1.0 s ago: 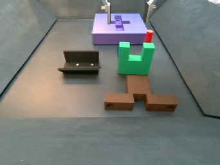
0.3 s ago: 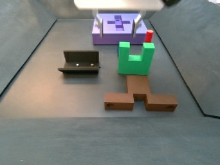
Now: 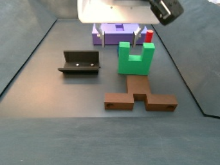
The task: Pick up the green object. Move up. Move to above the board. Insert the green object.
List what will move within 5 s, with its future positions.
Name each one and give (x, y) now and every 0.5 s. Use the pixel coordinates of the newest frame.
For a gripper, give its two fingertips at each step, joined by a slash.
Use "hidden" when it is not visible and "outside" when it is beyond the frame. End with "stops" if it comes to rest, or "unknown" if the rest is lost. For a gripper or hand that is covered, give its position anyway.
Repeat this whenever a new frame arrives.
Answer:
green U-shaped block: (135, 60) (135, 60) (135, 60) (135, 60) (135, 60) (132, 59) (131, 59) (131, 59) (132, 52) (136, 27) hidden
gripper: (103, 45)/(131, 46) (107, 49)/(134, 50) (110, 52)/(136, 53) (107, 53)/(134, 55) (106, 54)/(132, 56) (113, 55)/(125, 56) (112, 54)/(124, 55) (113, 54)/(124, 55) (112, 49)/(124, 50) (114, 18)/(128, 19) outside

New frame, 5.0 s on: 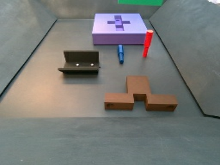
green U-shaped block: hidden hidden hidden hidden hidden (118, 7) (120, 10) (119, 11) (120, 12) (121, 12) (120, 15)
gripper: outside outside outside outside outside outside (106, 4)/(115, 5) (105, 7)/(113, 7) (107, 7)/(116, 7) (107, 8)/(115, 8) (107, 11)/(115, 11)

